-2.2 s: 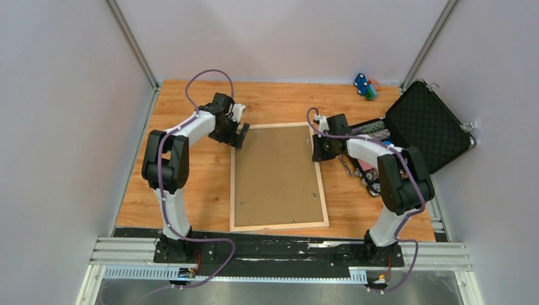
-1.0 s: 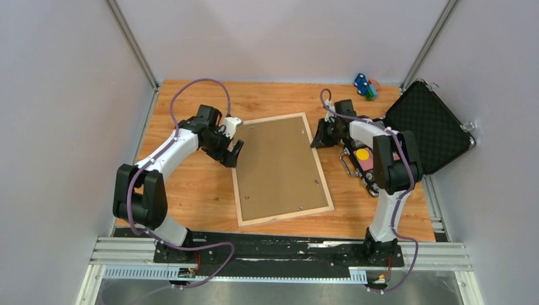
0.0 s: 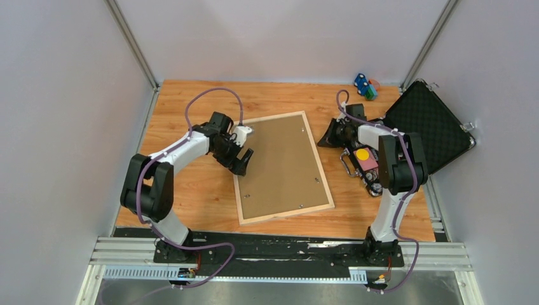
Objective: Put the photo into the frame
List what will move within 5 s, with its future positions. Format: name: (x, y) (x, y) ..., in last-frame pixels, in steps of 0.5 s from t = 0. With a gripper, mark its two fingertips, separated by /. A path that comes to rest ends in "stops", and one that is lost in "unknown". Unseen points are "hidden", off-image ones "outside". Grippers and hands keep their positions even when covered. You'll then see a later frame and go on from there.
robot's left gripper: (230, 163)/(245, 175) (226, 162)/(241, 174) (223, 162)/(238, 174) (222, 162)/(238, 174) (222, 161)/(238, 173) (225, 163)/(240, 176) (227, 164)/(242, 176) (227, 164)/(242, 176) (238, 169)/(251, 184) (241, 170)/(253, 186) (237, 165)/(251, 181)
robot's right gripper: (318, 144)/(319, 144) (313, 135)/(322, 139) (307, 139)/(316, 140) (310, 141)/(312, 141) (311, 139)/(313, 139) (316, 137)/(318, 138) (316, 137)/(324, 140) (313, 137)/(326, 139) stops

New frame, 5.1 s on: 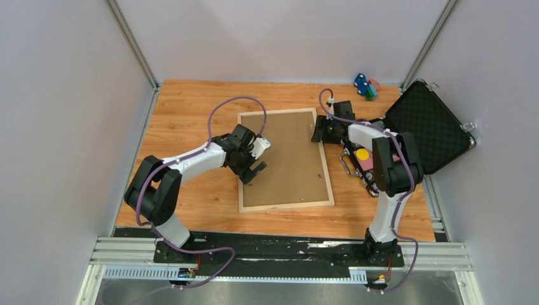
robot's right gripper: (313, 140)/(323, 141) (304, 129)/(319, 126) (310, 128)/(324, 121) (311, 130)/(324, 124) (316, 134)/(327, 131) (316, 136)/(321, 135) stops

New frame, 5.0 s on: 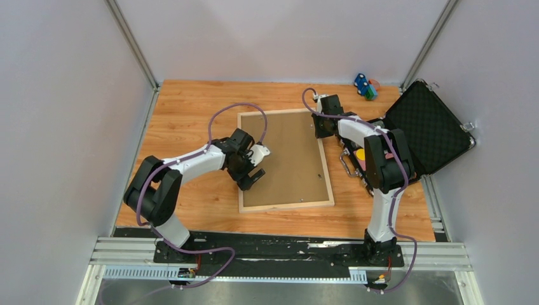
robot's left gripper: (238, 173)/(249, 189) (238, 174)/(246, 186) (236, 171)/(248, 188) (226, 156)/(241, 168) (231, 155)/(244, 162) (238, 158)/(245, 161) stops

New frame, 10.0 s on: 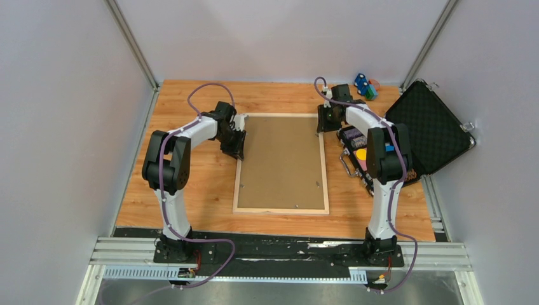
wooden picture frame with brown backing: (281, 163) (281, 163) (281, 163) (281, 163) (281, 163) (281, 163) (281, 161) (278, 156) (276, 151) stops
robot's right gripper: (318, 131)/(323, 131) (317, 133)/(323, 133) (317, 136)/(323, 136) (318, 136)/(323, 136) (318, 135)/(325, 135) (321, 138)/(328, 137) (320, 158)/(326, 158) (320, 154)/(322, 154) (312, 135)/(317, 135) (315, 144)/(325, 142) (312, 162)/(323, 160)

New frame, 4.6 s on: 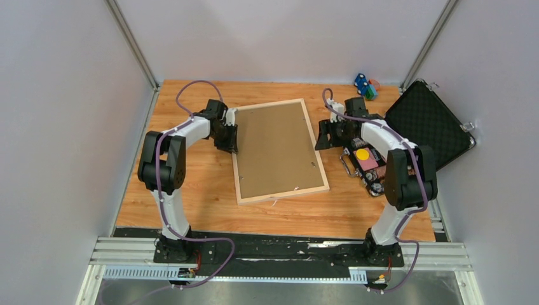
robot's right gripper: (316, 149)/(326, 147) (311, 165)/(321, 162) (311, 164)/(321, 161) (312, 164)/(321, 161) (314, 163)/(320, 161) (314, 163)/(320, 161) (315, 163)/(320, 161) (313, 165)/(322, 162) (314, 155)/(324, 151) (312, 142)/(320, 140) (312, 141)/(314, 141)

